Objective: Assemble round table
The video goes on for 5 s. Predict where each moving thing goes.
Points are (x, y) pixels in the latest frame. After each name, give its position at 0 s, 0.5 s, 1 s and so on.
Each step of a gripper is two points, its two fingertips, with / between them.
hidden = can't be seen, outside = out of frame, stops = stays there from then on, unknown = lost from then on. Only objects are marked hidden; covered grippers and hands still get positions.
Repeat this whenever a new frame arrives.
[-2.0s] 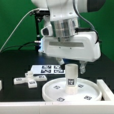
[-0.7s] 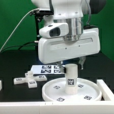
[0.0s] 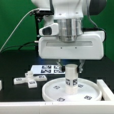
gripper: (65, 72)/(77, 72) (66, 71)/(74, 73) (64, 71)/(81, 73) (63, 72)/(84, 72) (62, 74)/(79, 70) (69, 74)/(82, 70) (70, 73)/(79, 71) (68, 73)/(80, 72) (65, 73)/(77, 73) (66, 73)/(76, 74) (67, 72)/(73, 75)

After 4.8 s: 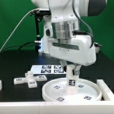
gripper: (67, 72)/(75, 74) (67, 72)/(73, 75) (67, 69)/(81, 71) (64, 71)/(84, 70) (64, 73)/(83, 70) (67, 76)/(80, 72) (67, 75)/(79, 74) (66, 74)/(78, 75) (66, 74)/(76, 75) (68, 73)/(74, 76) (67, 72)/(77, 76)

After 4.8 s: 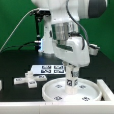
gripper: (69, 73)/(74, 76) (66, 74)/(83, 75) (62, 75)/(82, 73) (62, 75)/(80, 72) (65, 74)/(78, 71) (66, 74)/(78, 72) (66, 73)/(78, 73) (63, 73)/(81, 73) (63, 65)/(83, 64) (45, 62)/(65, 61) (34, 61)/(54, 60)

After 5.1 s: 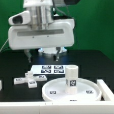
white cross-shaped table base: (30, 79) (30, 79) (30, 79) (30, 79) (30, 79) (30, 79) (30, 79) (29, 80) (29, 80) stops
gripper: (33, 62)/(53, 61) (28, 67)/(45, 66) (28, 66)/(45, 65) (22, 68)/(39, 67) (23, 70)/(39, 71) (22, 71)/(37, 72) (22, 72)/(38, 73) (26, 74)/(35, 75) (30, 74)/(31, 74) (30, 59)/(30, 59) (28, 58)/(30, 58)

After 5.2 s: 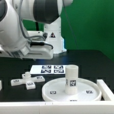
white cross-shaped table base: (28, 80) (28, 80) (28, 80) (28, 80) (28, 80) (27, 80) (28, 80) (28, 74) (28, 70) (27, 67) (22, 59)
gripper: (26, 59)/(31, 60) (20, 63)/(35, 64) (20, 68)/(35, 70) (22, 74)/(37, 76) (22, 75)/(38, 77) (23, 75)/(37, 77) (29, 76)/(31, 76) (30, 68)/(30, 68) (30, 66)/(30, 66) (29, 64)/(29, 64) (26, 62)/(26, 62)

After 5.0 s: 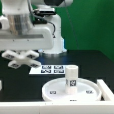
white cross-shaped table base: (22, 59) (20, 63) (17, 95) stops
gripper: (26, 62)/(26, 62) (21, 61)/(21, 61) (15, 62)/(16, 62) (13, 63)/(22, 64) (8, 59)/(29, 58) (9, 67)/(30, 65) (6, 75)/(27, 72) (8, 75)/(28, 74) (10, 73)/(29, 72) (8, 79)/(26, 79) (7, 80)/(25, 80)

